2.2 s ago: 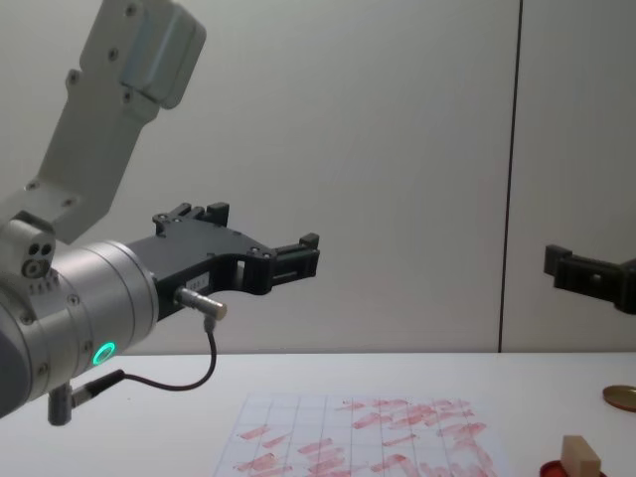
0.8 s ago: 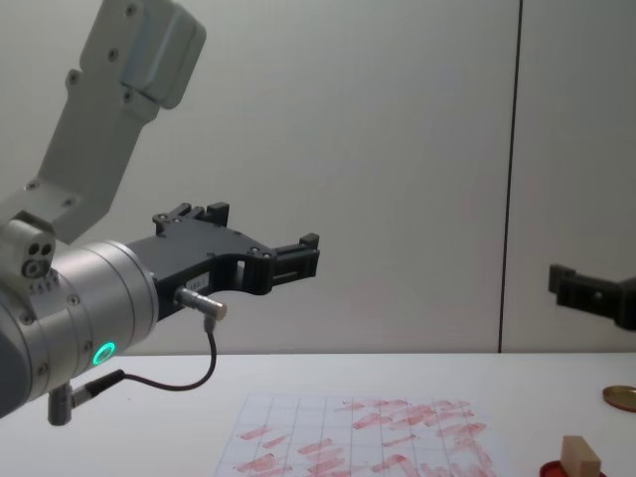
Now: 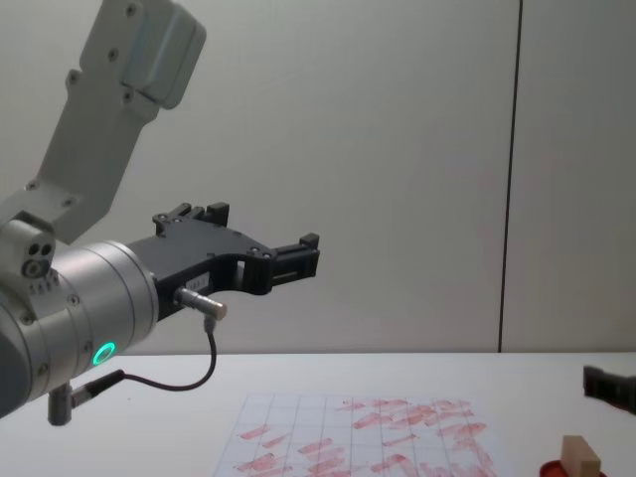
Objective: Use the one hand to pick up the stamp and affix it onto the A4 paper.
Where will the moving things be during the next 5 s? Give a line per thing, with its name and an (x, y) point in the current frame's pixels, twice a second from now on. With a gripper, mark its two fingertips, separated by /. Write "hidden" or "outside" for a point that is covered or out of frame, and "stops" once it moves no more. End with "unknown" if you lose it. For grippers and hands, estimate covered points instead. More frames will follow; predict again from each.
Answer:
wooden stamp: (580, 459) (580, 459) (580, 459) (582, 459) (581, 459) (575, 458) (555, 405) (508, 400) (470, 416) (447, 434) (436, 439)
right gripper: (588, 381)/(634, 360) (575, 408)/(634, 387) (562, 436)/(634, 415) (567, 456)/(621, 440) (573, 460)/(596, 454) (570, 460)/(589, 453) (551, 406)/(569, 400) (504, 400)/(522, 394) (464, 414)/(482, 408) (438, 431)/(456, 425) (424, 446)/(444, 439)

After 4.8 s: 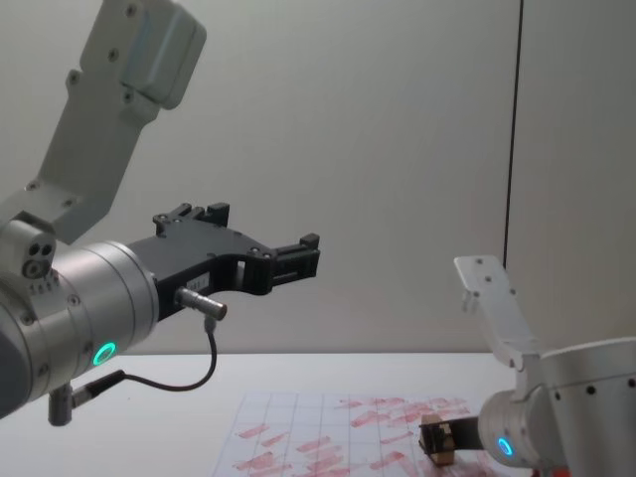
wooden stamp: (436, 439) (436, 439) (435, 423) (441, 357) (468, 324) (529, 358) (572, 414) (580, 446) (577, 454) (575, 459) (575, 459)
right gripper: (425, 437)/(444, 431) (423, 453)/(443, 445) (422, 436)/(442, 429) (428, 367)/(448, 362) (456, 331)/(476, 327) (515, 361)/(537, 356) (556, 414)/(579, 408) (559, 440)/(594, 430) (544, 434)/(606, 415) (539, 406)/(620, 385) (556, 351)/(633, 337)

